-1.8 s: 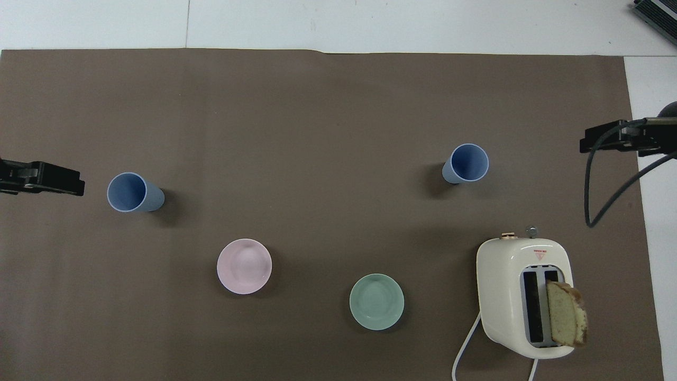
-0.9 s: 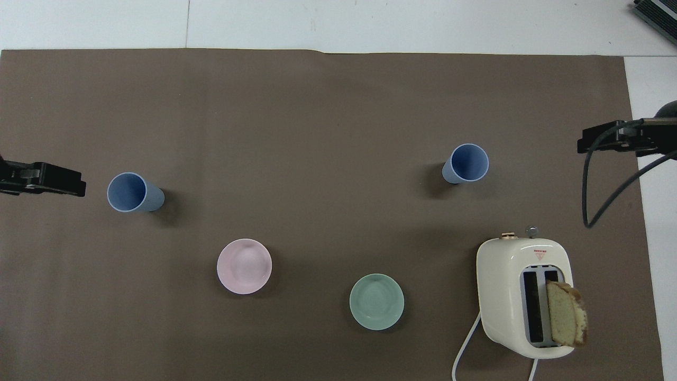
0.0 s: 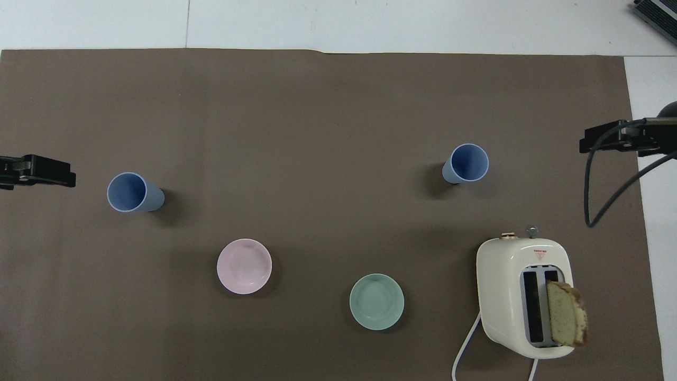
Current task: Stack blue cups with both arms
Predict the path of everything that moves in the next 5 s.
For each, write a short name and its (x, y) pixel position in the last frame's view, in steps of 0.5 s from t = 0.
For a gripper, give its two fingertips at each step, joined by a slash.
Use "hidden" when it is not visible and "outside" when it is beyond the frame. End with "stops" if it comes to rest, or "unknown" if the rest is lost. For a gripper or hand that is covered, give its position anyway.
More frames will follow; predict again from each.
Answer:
blue cup: (134, 194) (134, 194) (134, 194) (134, 194) (133, 192) (133, 178) (177, 160) (252, 157) (306, 170) (321, 181) (324, 184)
robot's left gripper: (67, 178)/(8, 182) (72, 169)/(21, 176) (100, 179)/(56, 188) (122, 188)/(81, 197) (117, 193)/(98, 198) (105, 181)/(103, 182) (153, 161)/(150, 162) (241, 162)/(239, 163) (295, 176)/(293, 177) (304, 185)/(302, 185) (307, 190)/(305, 191)

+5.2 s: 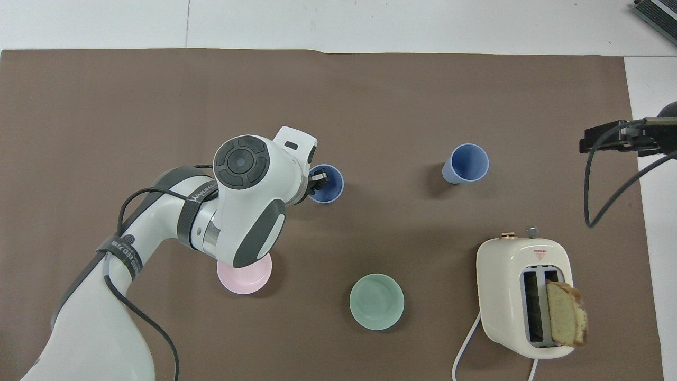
blue cup: (465, 164) (465, 164) (465, 164) (465, 164) (465, 164) (465, 164) (467, 163) (466, 149) (419, 146) (371, 144) (336, 154)
robot's left gripper: (310, 188)/(300, 192) (294, 172)/(255, 185) (208, 168)/(162, 174) (145, 177)/(95, 178) (116, 183)/(60, 184) (80, 183)/(16, 185) (76, 186)/(10, 186) (75, 186)/(10, 187) (71, 186)/(6, 187) stops
robot's right gripper: (639, 149)/(584, 146) (631, 148)/(577, 145) (585, 139)/(537, 137) (528, 148)/(487, 149) (516, 153)/(477, 156) (500, 157)/(465, 163) (486, 159)/(479, 161) (484, 146)/(482, 146) (447, 139)/(445, 139) (390, 142)/(388, 142) (357, 153)/(355, 153)

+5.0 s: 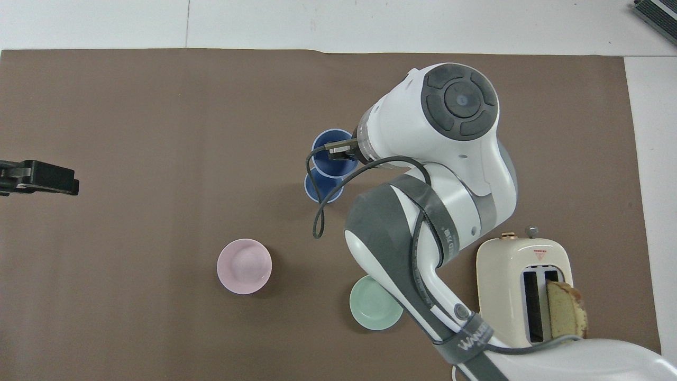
blue cup: (334, 155) (329, 164) (328, 173) (328, 176) (326, 177) (324, 182) stops
robot's right gripper: (356, 154)/(353, 154) (351, 162)/(348, 162) (350, 173)/(347, 173) (350, 177)/(348, 177) (346, 175)/(344, 176) (357, 173)/(333, 177) (380, 162)/(340, 168) (460, 142)/(415, 143) (532, 127)/(484, 123) (596, 126)/(546, 118) (638, 135)/(582, 128)

